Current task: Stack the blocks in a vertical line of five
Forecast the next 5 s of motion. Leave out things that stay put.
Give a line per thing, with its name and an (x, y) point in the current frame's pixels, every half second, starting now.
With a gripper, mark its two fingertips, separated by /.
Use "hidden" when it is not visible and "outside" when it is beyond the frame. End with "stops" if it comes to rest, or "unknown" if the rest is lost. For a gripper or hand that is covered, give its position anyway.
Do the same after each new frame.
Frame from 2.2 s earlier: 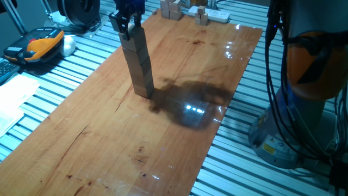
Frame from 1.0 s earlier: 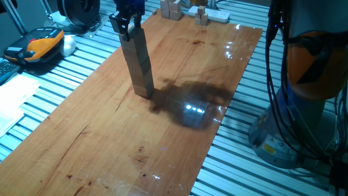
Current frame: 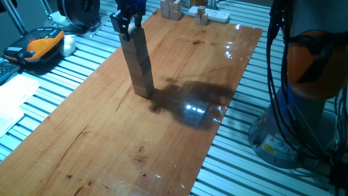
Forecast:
gripper: (128, 40)/(138, 31) (128, 39)/(138, 31) (128, 40)/(139, 32) (127, 39)/(140, 29) (124, 38)/(141, 25) (125, 35)/(142, 23) (129, 28)/(146, 16) (134, 24)/(150, 13) (138, 23)/(153, 12) (140, 23)/(155, 12) (143, 23)/(152, 17)

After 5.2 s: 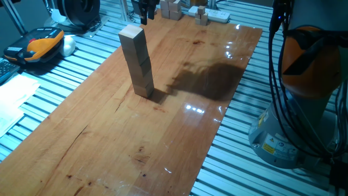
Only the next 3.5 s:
gripper: (144, 23)/(151, 18) (148, 22)/(149, 21) (147, 23)/(147, 23) (145, 26)/(145, 26) stops

